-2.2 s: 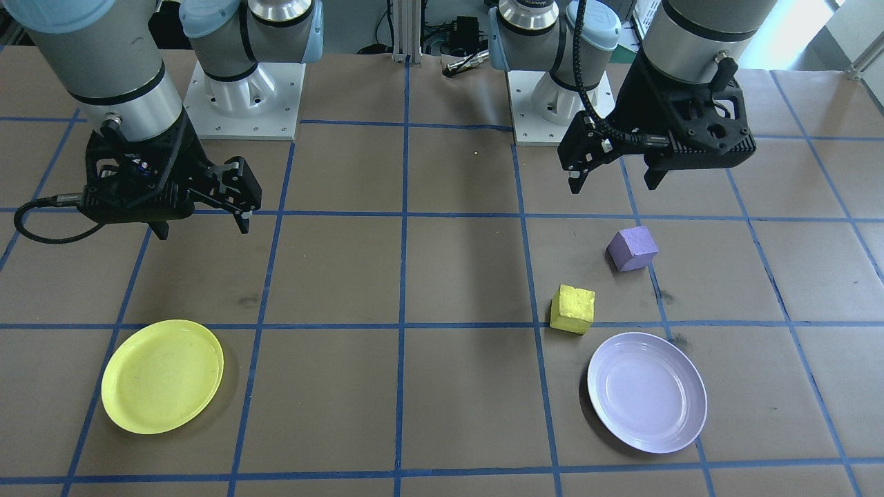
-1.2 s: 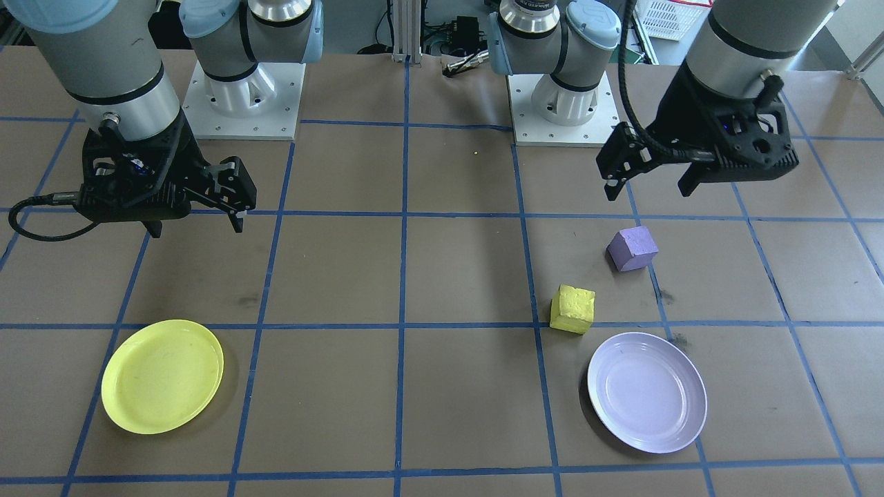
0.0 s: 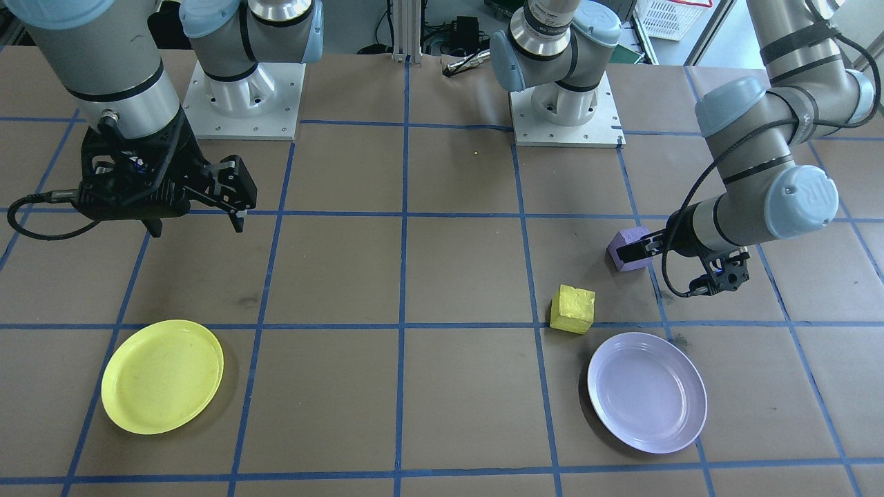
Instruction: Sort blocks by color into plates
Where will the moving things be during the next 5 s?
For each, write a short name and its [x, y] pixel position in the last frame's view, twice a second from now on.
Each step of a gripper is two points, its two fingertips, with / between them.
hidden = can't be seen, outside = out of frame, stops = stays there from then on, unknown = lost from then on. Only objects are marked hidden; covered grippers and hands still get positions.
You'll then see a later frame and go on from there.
purple block: [633, 248] [633, 248] [633, 248] [633, 248] [633, 248] [644, 251] [659, 254] [689, 322] [693, 359] [688, 381] [678, 394]
right gripper: [622, 255]/[637, 237] [621, 252]/[637, 238] [620, 249]/[637, 239] [622, 251]/[637, 240] [624, 255]/[638, 241] [637, 255]/[649, 243] [653, 255]/[663, 244] [684, 326]/[691, 313] [688, 362]/[695, 349] [676, 376]/[684, 362] [646, 353]/[654, 334]

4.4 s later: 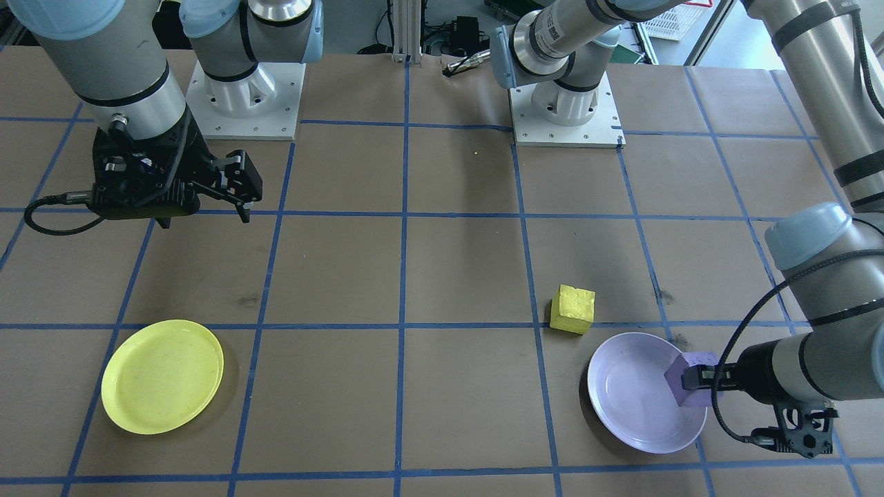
purple block: [691, 378] [681, 391] [671, 404] [666, 410] stops
right gripper: [684, 381]/[692, 369] [654, 359]/[662, 341] [624, 337]/[631, 313] [595, 319]/[597, 292] [576, 313]/[576, 286] [568, 315]/[569, 290] [566, 316]/[566, 290] stops

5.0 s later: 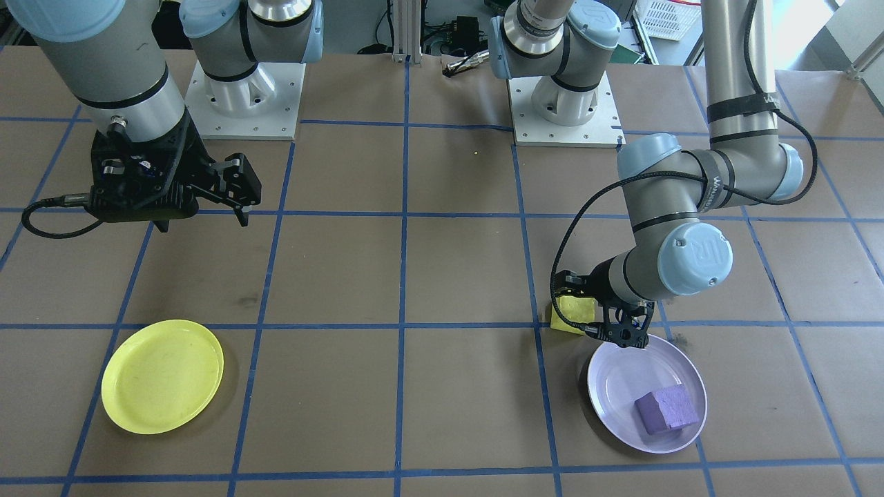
yellow block: [572, 308] [571, 303] [570, 299] [523, 282] [429, 252] [396, 252] [382, 263] [372, 271] stops
left gripper: [245, 225]/[163, 232] [243, 226]/[162, 232] [242, 226]/[161, 232] [241, 226]/[159, 232] [239, 226]/[158, 232] [237, 226]/[155, 232] [234, 225]/[151, 233] [244, 228]/[164, 236] [294, 239]/[227, 245] [343, 250]/[290, 254] [372, 259]/[328, 261]
right gripper: [562, 318]/[561, 290] [560, 313]/[559, 288] [559, 309]/[557, 285] [509, 290]/[518, 273] [412, 257]/[442, 250] [376, 254]/[414, 253] [359, 262]/[403, 264] [370, 259]/[422, 264] [463, 226]/[531, 231] [556, 192]/[639, 197] [601, 183]/[692, 189]

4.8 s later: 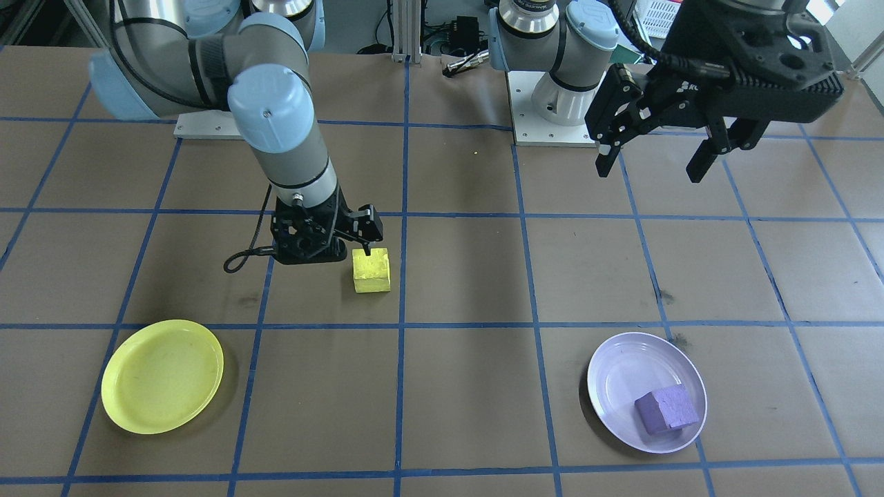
yellow block: [372, 271] [372, 271] [372, 271] [363, 281] [345, 303] [308, 328] [214, 363] [179, 375] [164, 380] [153, 384] [153, 384]
left gripper: [367, 255]/[322, 258] [377, 263]/[333, 265] [387, 271]/[345, 271] [384, 285]/[342, 285] [366, 306]/[324, 306] [330, 330]/[287, 331] [237, 364]/[191, 367] [204, 372]/[153, 380] [191, 371]/[135, 386] [184, 359]/[123, 377] [197, 313]/[127, 321]
right gripper: [602, 175]/[693, 181] [601, 191]/[691, 197] [599, 207]/[689, 214] [593, 214]/[680, 220] [584, 210]/[666, 216] [578, 206]/[656, 212] [583, 201]/[663, 208] [582, 201]/[661, 208] [578, 202]/[657, 209] [580, 201]/[657, 207] [595, 195]/[673, 198]

